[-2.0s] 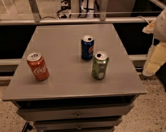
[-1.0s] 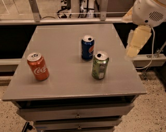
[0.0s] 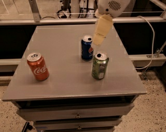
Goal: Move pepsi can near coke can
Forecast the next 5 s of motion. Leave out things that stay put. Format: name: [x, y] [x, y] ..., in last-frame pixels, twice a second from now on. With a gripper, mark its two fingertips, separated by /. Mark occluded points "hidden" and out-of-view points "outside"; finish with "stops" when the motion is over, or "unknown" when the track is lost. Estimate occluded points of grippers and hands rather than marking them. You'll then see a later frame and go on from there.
robot gripper: [95, 47]/[96, 15] [88, 48]/[93, 19] [82, 49]/[90, 23] [82, 48]/[92, 23] [80, 47]/[91, 26] [79, 52]/[90, 32] [78, 56]/[89, 36] [80, 54]/[88, 38] [81, 53]/[88, 40] [82, 51]/[88, 41] [83, 50]/[89, 39]

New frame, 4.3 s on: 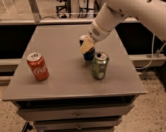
blue Pepsi can: [87, 48] [88, 46] [88, 44] [83, 43] [73, 45] [61, 51] [49, 56] [48, 61] [51, 63] [54, 63] [56, 63]
robot gripper: [82, 51]/[87, 41] [83, 50]/[88, 40] [82, 49]/[88, 38] [78, 49]/[83, 37] [67, 52]/[73, 38] [53, 59]/[61, 44] [40, 65]/[49, 50] [40, 70]/[49, 55] [44, 71]/[52, 57] [48, 70]/[55, 57] [51, 70]/[57, 57]

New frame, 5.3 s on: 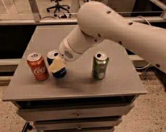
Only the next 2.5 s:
robot gripper: [51, 70]/[57, 58] [50, 71]/[57, 57] [47, 78]/[59, 52] [49, 76]/[61, 50] [53, 71]/[65, 48] [56, 67]/[68, 46]

